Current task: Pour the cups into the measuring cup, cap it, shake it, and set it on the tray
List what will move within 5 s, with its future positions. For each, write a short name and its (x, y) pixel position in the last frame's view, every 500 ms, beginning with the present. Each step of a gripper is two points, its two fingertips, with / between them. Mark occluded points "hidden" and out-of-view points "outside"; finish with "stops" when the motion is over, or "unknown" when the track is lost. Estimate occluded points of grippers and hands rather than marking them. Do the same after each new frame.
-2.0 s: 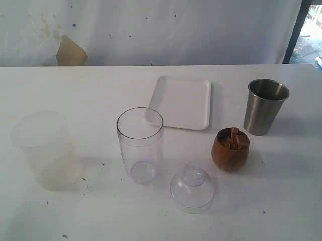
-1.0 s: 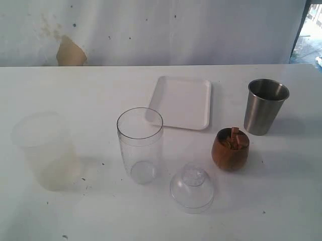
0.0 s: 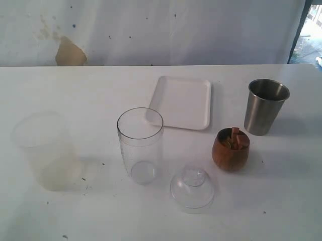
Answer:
robot's right gripper: outside (300, 120)/outside (267, 136)/(307, 127) (252, 145)/(288, 133) (240, 154)/(281, 138) (220, 160)/(252, 142) (209, 157)/(237, 138) (204, 158)/(230, 139) (204, 158)/(230, 140) (203, 155)/(229, 136) (203, 156)/(228, 136)

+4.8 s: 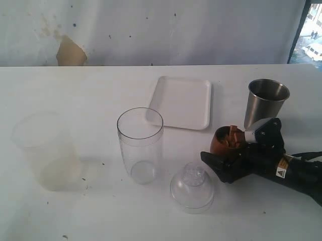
brown wooden cup: (228, 148) (228, 147) (228, 146) (231, 120) (214, 87) (180, 63) (170, 66) (160, 69) (156, 75) (156, 79) (155, 81)
small brown blocks: (235, 137) (235, 136) (235, 135) (240, 109) (223, 76) (184, 51) (168, 59) (153, 67) (149, 78) (148, 83) (149, 85)
gold coins: (226, 142) (226, 142) (226, 141) (230, 115) (214, 83) (178, 60) (166, 67) (154, 73) (151, 83) (151, 88) (150, 89)
robot's right gripper: (202, 156)/(228, 136) (203, 155)/(229, 136) (207, 152)/(226, 138) (206, 140)/(225, 124) (197, 90)/(221, 76) (152, 81)/(175, 62) (146, 91)/(163, 67) (144, 91)/(157, 62) (146, 97)/(153, 62) (148, 100)/(151, 64) (149, 101)/(149, 64)

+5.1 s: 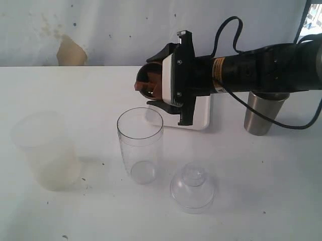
brown wooden cup: (155, 81) (155, 80) (156, 79) (156, 78) (152, 83) (151, 84) (146, 80) (145, 82) (147, 86) (147, 87) (144, 88)
small brown blocks: (149, 86) (150, 86) (151, 87) (151, 91) (148, 98) (148, 100) (144, 97) (143, 101) (143, 122) (143, 164) (143, 164)
gold coins: (150, 89) (151, 88) (152, 87) (151, 87) (148, 90) (148, 92) (144, 89) (143, 90) (147, 93) (149, 93) (146, 96)
robot's right gripper: (150, 101)/(149, 63) (153, 98)/(151, 61) (153, 95)/(149, 59) (154, 96)/(148, 59) (151, 98)/(141, 63) (152, 98)/(140, 64) (147, 94)/(136, 58) (144, 95)/(132, 60) (149, 97)/(132, 66) (150, 97)/(133, 67) (149, 97)/(128, 70)

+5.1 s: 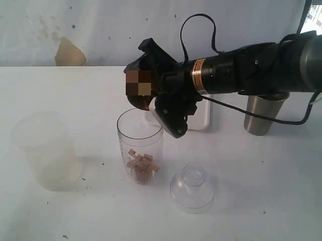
brown wooden cup: (143, 88) (143, 85) (141, 88) (140, 88) (141, 80) (140, 78) (139, 70) (136, 72) (140, 69) (141, 69) (138, 66)
gold coins: (146, 96) (145, 104) (145, 106) (143, 153) (140, 165) stops
robot's right gripper: (148, 97)/(127, 70) (146, 93)/(124, 68) (146, 93)/(121, 72) (143, 92)/(115, 76) (143, 87)/(113, 72) (149, 78)/(119, 62) (144, 73)/(117, 53) (143, 74)/(113, 59) (149, 72)/(119, 56) (151, 72)/(123, 51) (139, 68)/(125, 33)

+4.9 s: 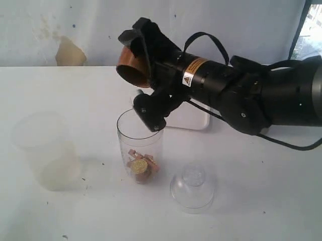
brown wooden cup: (138, 65) (138, 71) (138, 78) (140, 69) (161, 57) (234, 22) (297, 70) (321, 105) (321, 119) (321, 119) (319, 121)
robot's right gripper: (144, 66)/(123, 36) (129, 83)/(118, 45) (142, 74)/(114, 58) (146, 76)/(118, 60) (153, 59)/(132, 32) (229, 5)/outside outside (307, 103)/outside (311, 117)/outside (300, 119)/outside (297, 119)/outside

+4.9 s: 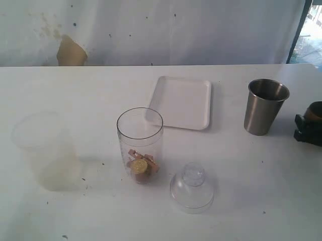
robot's right gripper: (297, 118)/outside (295, 120)/outside (293, 118)/outside (302, 96)/outside (295, 63)/outside (252, 101)/(284, 87) (256, 105)/(290, 94) (252, 119)/(287, 106) (250, 128)/(284, 117) (248, 127)/(280, 116) (238, 116)/(269, 104)

